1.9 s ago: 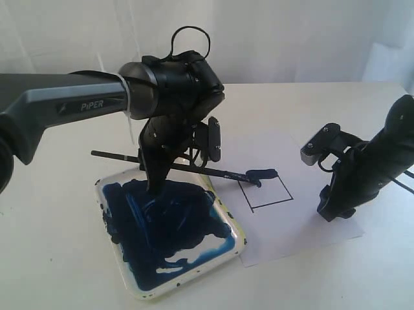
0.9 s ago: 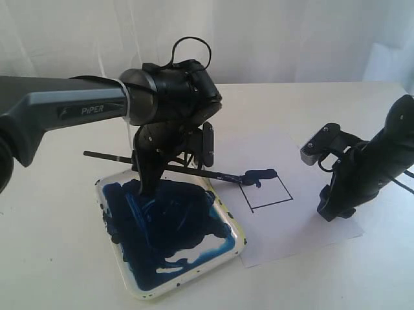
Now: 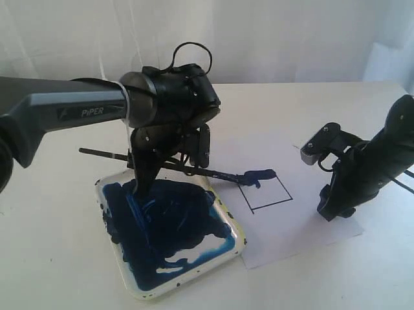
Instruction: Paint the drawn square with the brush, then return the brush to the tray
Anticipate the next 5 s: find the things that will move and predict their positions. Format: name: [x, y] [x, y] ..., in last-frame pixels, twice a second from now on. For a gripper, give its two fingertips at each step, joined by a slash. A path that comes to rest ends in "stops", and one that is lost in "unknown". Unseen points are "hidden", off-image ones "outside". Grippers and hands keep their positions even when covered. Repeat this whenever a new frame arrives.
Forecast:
black paintbrush: [165, 165] [179, 156] [182, 163] [189, 161] [196, 158] [197, 157] [198, 155] [199, 155] [199, 155] [198, 154] [197, 152]
robot's left gripper: [134, 156]/[133, 166] [146, 148]/[147, 158] [150, 159]/[150, 169] [161, 145]/[161, 155] [165, 149]/[165, 159] [165, 148]/[166, 158] [166, 149]/[167, 159] [166, 149]/[167, 159] [166, 149]/[167, 159] [168, 153]/[169, 162] [166, 143]/[166, 152]
robot's right gripper: [340, 197]/[360, 182] [340, 197]/[360, 181] [340, 197]/[360, 181] [339, 196]/[361, 182] [336, 192]/[361, 179] [333, 181]/[360, 168] [317, 196]/[340, 182] [324, 188]/[346, 172] [327, 196]/[348, 179] stops

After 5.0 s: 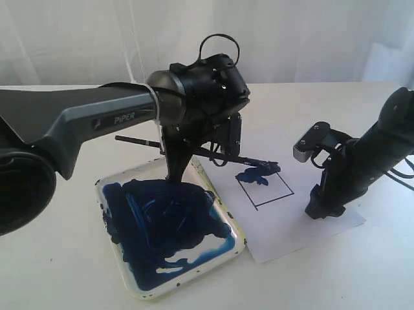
black paintbrush: [197, 152] [204, 159] [208, 164] [212, 166] [201, 159] [194, 156] [196, 155] [199, 154] [205, 170] [207, 168] [209, 167]
robot's left gripper: [166, 143]/[166, 152] [175, 142]/[173, 152] [178, 149]/[176, 159] [182, 152]/[179, 162] [169, 145]/[168, 154] [166, 144]/[165, 154] [176, 143]/[175, 152] [169, 138]/[168, 147] [170, 158]/[169, 167] [164, 146]/[162, 155] [178, 152]/[176, 161]

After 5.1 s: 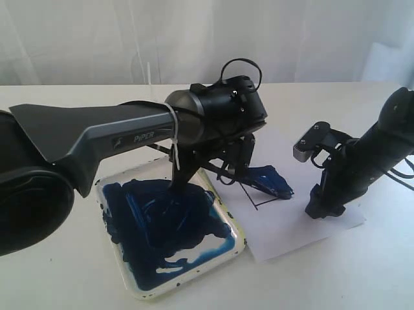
black paintbrush: [210, 167] [210, 165] [202, 165] [196, 163] [194, 159] [190, 158] [186, 157] [189, 156] [192, 154] [194, 152] [196, 150]
robot's left gripper: [178, 150]/[175, 160] [176, 147]/[174, 157] [174, 142]/[171, 151] [164, 143]/[160, 152] [164, 139]/[160, 149] [155, 143]/[151, 153] [153, 133]/[149, 142] [152, 125]/[149, 135] [164, 134]/[160, 144] [163, 128]/[159, 137] [168, 128]/[164, 137]

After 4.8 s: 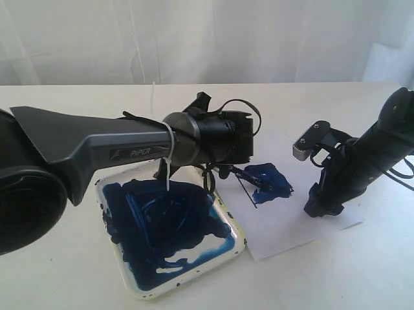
black paintbrush: [197, 151] [185, 146] [188, 146] [195, 149] [194, 149] [193, 145] [195, 141] stops
robot's left gripper: [169, 128]/[165, 138] [150, 127]/[146, 136] [169, 126]/[165, 135] [154, 121]/[150, 130] [165, 127]/[160, 136] [168, 117]/[163, 125] [173, 111]/[168, 120] [177, 103]/[172, 112] [175, 113]/[170, 121] [171, 108]/[166, 116] [172, 111]/[167, 119]

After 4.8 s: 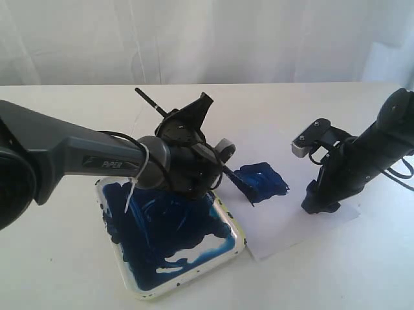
black paintbrush: [197, 143] [188, 137] [197, 141] [194, 137] [191, 132] [182, 133] [186, 134] [173, 127] [184, 116] [120, 128] [94, 175]
robot's left gripper: [177, 112]/[171, 119] [167, 108]/[163, 116] [177, 111]/[172, 119] [171, 109]/[165, 116] [173, 101]/[167, 109] [164, 104]/[159, 112] [168, 105]/[162, 113] [153, 100]/[148, 108] [156, 94]/[154, 103] [90, 103]/[88, 114] [42, 153]/[39, 165]

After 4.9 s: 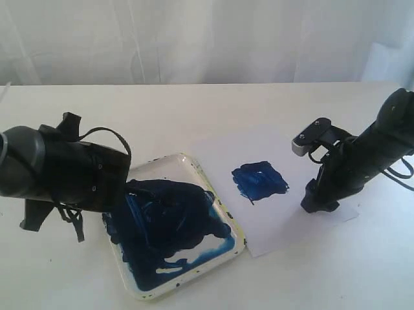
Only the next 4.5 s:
black paintbrush: [89, 178] [114, 163] [82, 189] [87, 184] [92, 183] [100, 178] [107, 176] stops
robot's left gripper: [40, 154]/[37, 166] [64, 142]/[62, 153] [42, 155]/[36, 165] [42, 152]/[37, 162] [56, 154]/[48, 169] [40, 131]/[35, 147] [23, 115]/[23, 117] outside [3, 187]/[6, 186] outside
robot's right gripper: [325, 193]/[347, 178] [325, 193]/[347, 178] [325, 193]/[347, 178] [325, 193]/[347, 178] [325, 192]/[347, 177] [324, 191]/[347, 176] [326, 163]/[352, 150] [347, 142]/[348, 142] [396, 157]/[396, 157] [413, 164]/outside

